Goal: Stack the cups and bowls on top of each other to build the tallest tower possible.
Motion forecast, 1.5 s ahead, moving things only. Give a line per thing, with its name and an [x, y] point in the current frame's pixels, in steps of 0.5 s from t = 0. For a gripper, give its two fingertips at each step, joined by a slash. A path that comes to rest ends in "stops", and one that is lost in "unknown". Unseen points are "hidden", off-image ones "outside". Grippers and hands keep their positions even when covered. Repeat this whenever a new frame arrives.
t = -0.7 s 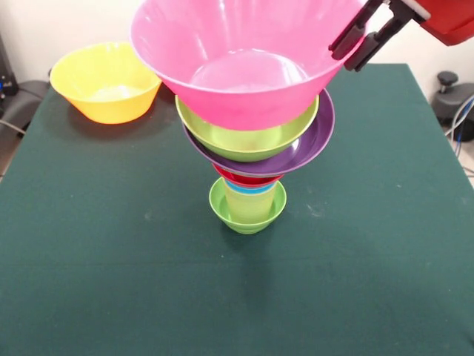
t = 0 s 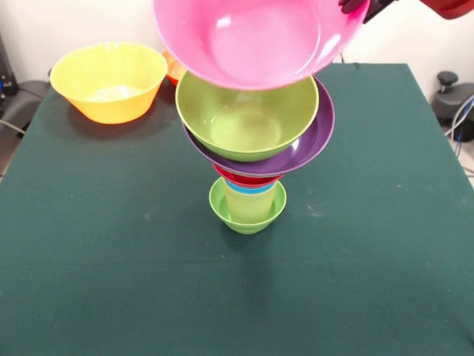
large pink bowl: [261, 18] [264, 32] [263, 47] [261, 49]
gripper: [355, 15]/[355, 15] [358, 36]/[358, 36] [349, 54]/[349, 54] [349, 55]/[349, 55]

